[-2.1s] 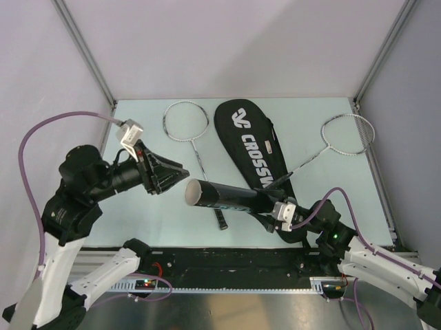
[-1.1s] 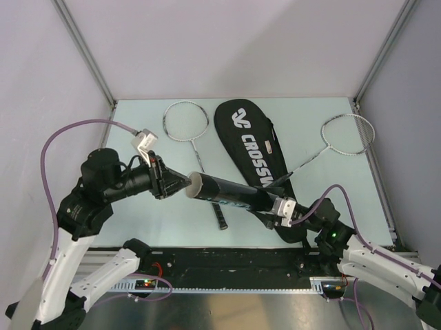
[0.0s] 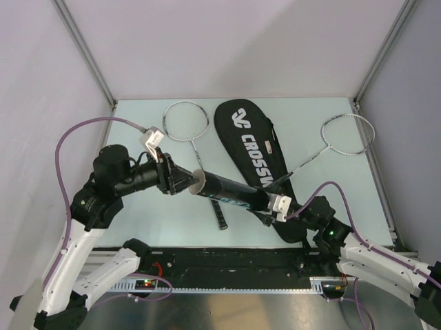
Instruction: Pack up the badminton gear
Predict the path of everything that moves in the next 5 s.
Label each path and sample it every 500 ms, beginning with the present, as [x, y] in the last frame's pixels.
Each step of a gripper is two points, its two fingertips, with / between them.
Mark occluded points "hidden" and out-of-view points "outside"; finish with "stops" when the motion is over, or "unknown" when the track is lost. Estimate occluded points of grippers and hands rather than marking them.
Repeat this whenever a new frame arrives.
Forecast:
black shuttlecock tube: [233, 192] [229, 182] [225, 172] [221, 169] [216, 170] [189, 157] [154, 158] [142, 170] stops
robot's left gripper: [193, 174]/[200, 178] [179, 160]/[196, 167] [174, 147]/[191, 161] [201, 152]/[212, 163] [212, 154]/[218, 160] [188, 142]/[198, 142] [133, 150]/[149, 144] [124, 156]/[141, 151] [123, 150]/[145, 145] [191, 151]/[212, 157] [244, 179]/[257, 191]
robot's right gripper: [247, 207]/[253, 188] [244, 208]/[250, 189] [234, 188]/[245, 174] [214, 188]/[223, 177] [210, 188]/[219, 178] [226, 181]/[241, 170] [259, 170]/[276, 174] [278, 175]/[296, 185] [283, 180]/[301, 194] [281, 179]/[300, 187] [286, 177]/[305, 182]

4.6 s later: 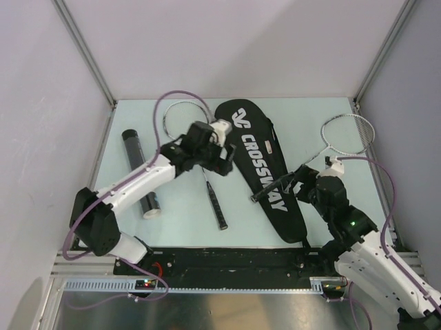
black Crossway racket bag: [259, 165] [259, 165] [259, 165] [259, 165] [259, 165] [259, 165] [259, 165] [259, 165] [254, 163] [249, 160] [249, 160]
white badminton racket: [313, 157] [313, 157] [312, 157] [306, 155] [308, 159] [314, 152] [322, 143] [335, 137] [326, 143] [315, 150] [310, 158]
robot's left gripper: [212, 159]/[231, 168] [249, 185]/[260, 195] [256, 193]/[261, 197] [253, 201]/[254, 201] [261, 207]/[262, 207] [269, 211]/[270, 211] [260, 199]/[275, 205] [251, 193]/[264, 195] [253, 189]/[256, 189] [219, 168]/[227, 169] [244, 180]/[255, 186]
robot's right gripper: [282, 178]/[302, 185] [286, 177]/[305, 183] [284, 181]/[303, 187] [279, 181]/[296, 189] [275, 181]/[285, 188] [279, 180]/[281, 184] [287, 183]/[290, 185] [297, 183]/[300, 185] [296, 186]/[299, 188] [288, 195]/[291, 197] [283, 208]/[286, 209]

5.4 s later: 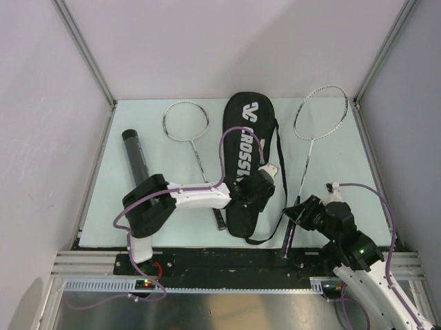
black Crossway racket bag: [249, 160] [249, 160] [248, 157] [244, 157] [243, 157] [242, 157] [242, 157] [242, 157] [241, 162] [249, 161] [261, 160]
white badminton racket: [307, 165] [305, 166] [298, 174] [284, 187] [287, 189] [289, 190] [283, 191] [271, 193] [260, 191] [259, 179] [265, 169]
robot's left gripper: [255, 198]/[265, 204] [257, 204]/[257, 204] [255, 188]/[255, 188] [252, 189]/[252, 189] [251, 189]/[251, 189] [250, 188]/[250, 188] [250, 187]/[250, 187] [252, 189]/[252, 189] [251, 201]/[251, 201] [252, 204]/[252, 204] [255, 203]/[255, 203]
robot's right gripper: [285, 210]/[288, 212] [285, 210]/[288, 212] [279, 219]/[282, 221] [270, 225]/[272, 228] [273, 229]/[276, 231] [277, 229]/[280, 231] [273, 229]/[275, 231] [264, 233]/[266, 235] [253, 232]/[255, 234] [251, 214]/[254, 216] [252, 202]/[255, 204]

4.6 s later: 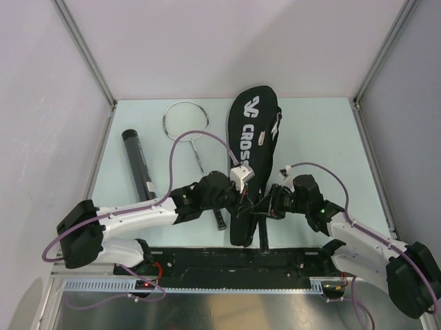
black Crossway racket bag: [252, 160] [264, 160] [272, 161] [275, 164] [275, 162] [276, 159] [276, 158] [276, 158] [276, 158] stops
white badminton racket: [260, 175] [268, 168] [277, 168] [278, 168] [276, 166] stops
robot's right gripper: [251, 210]/[253, 212] [252, 201]/[255, 203] [258, 200]/[262, 203] [259, 193]/[262, 196] [256, 187]/[258, 191] [258, 181]/[261, 185] [260, 183]/[263, 186] [260, 183]/[263, 186] [257, 181]/[260, 184] [255, 177]/[257, 181] [254, 178]/[260, 184]

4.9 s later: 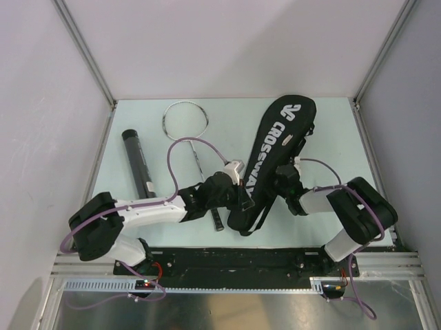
white badminton racket: [197, 163] [197, 163] [197, 163] [205, 162] [211, 167] [220, 171] [228, 165] [276, 163] [311, 166] [310, 178] [302, 186]
robot's left gripper: [252, 202]/[254, 203] [223, 184]/[234, 185] [200, 190]/[213, 189] [210, 190]/[210, 190] [209, 192]/[209, 192] [213, 198]/[213, 198] [212, 197]/[222, 197] [214, 185]/[227, 189] [248, 198]/[262, 209] [256, 206]/[256, 207] [253, 191]/[253, 191]
robot's right gripper: [253, 178]/[258, 184] [269, 187]/[277, 193] [275, 190]/[284, 196] [264, 190]/[275, 195] [242, 178]/[253, 183] [215, 177]/[223, 182] [217, 175]/[218, 175] [262, 170]/[262, 170] [292, 187]/[293, 187] [293, 194]/[293, 194] [287, 202]/[287, 202]

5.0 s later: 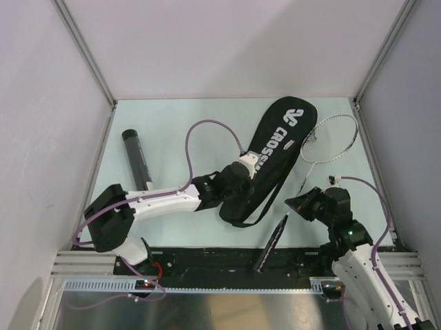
black Crossway racket bag: [271, 157] [271, 158] [265, 160] [260, 161] [252, 161] [251, 164] [250, 166] [247, 169] [247, 168] [245, 170] [244, 172]
white badminton racket: [302, 186] [298, 193] [286, 195] [275, 201] [269, 202] [263, 192] [257, 183] [251, 176] [249, 173] hidden hidden
robot's left gripper: [253, 190]/[253, 190] [254, 192]/[254, 192] [255, 194]/[255, 194] [252, 198]/[252, 198] [251, 199]/[251, 199] [247, 204]/[247, 204] [247, 211]/[247, 211] [246, 213]/[246, 213] [245, 211]/[245, 211] [242, 213]/[242, 213] [234, 211]/[245, 213]
robot's right gripper: [287, 202]/[287, 202] [282, 205]/[282, 205] [272, 203]/[272, 203] [263, 210]/[264, 210] [259, 217]/[259, 217] [254, 215]/[254, 215] [247, 193]/[247, 194] [240, 180]/[240, 180] [234, 174]/[236, 176] [248, 181]/[259, 188] [261, 174]/[275, 182]

